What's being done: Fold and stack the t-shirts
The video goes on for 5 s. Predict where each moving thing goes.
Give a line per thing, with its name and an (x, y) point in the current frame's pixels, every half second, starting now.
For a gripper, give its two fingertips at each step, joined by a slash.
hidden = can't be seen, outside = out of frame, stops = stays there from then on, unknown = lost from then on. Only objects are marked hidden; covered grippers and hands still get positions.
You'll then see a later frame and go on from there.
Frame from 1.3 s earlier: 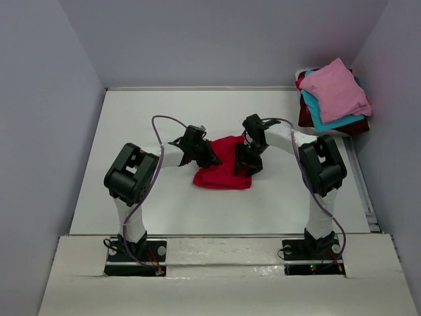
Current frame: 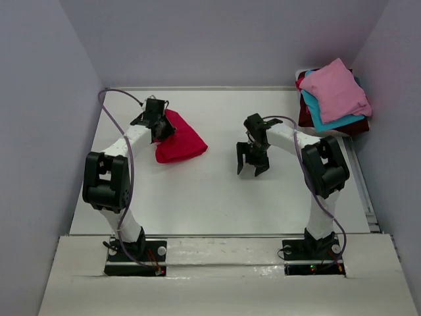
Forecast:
folded red t-shirt: (179, 138) (168, 132) (153, 124) (145, 118) (137, 114) (131, 111) (126, 110) (120, 108) (118, 107) stops
robot's left gripper: (171, 133)/(173, 132) (158, 127)/(160, 126) (143, 120)/(145, 119) (134, 113)/(136, 111) (128, 108)/(129, 107) (120, 109)/(121, 107) (114, 108)/(115, 106) (110, 105)/(111, 103) (107, 104)/(112, 92) (113, 114)/(121, 100) (130, 110)/(141, 98)

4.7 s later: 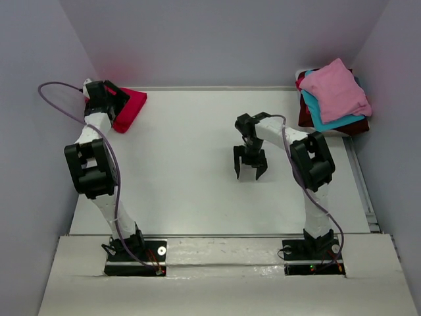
robot's left gripper: (119, 111)/(129, 97) (128, 117)/(138, 104) (121, 119)/(133, 108) (124, 125)/(136, 114) (137, 120)/(149, 111) (144, 118)/(156, 109) (137, 105)/(150, 96) (126, 106)/(139, 95) (117, 121)/(128, 110) (116, 122)/(126, 111) (115, 111)/(128, 99)
robot's right gripper: (238, 178)/(256, 179) (240, 180)/(258, 181) (240, 178)/(257, 179) (239, 178)/(257, 179) (239, 178)/(256, 179) (239, 179)/(257, 181) (239, 180)/(257, 181) (239, 180)/(257, 181) (239, 181)/(256, 182) (238, 181)/(256, 181) (236, 168)/(254, 169)

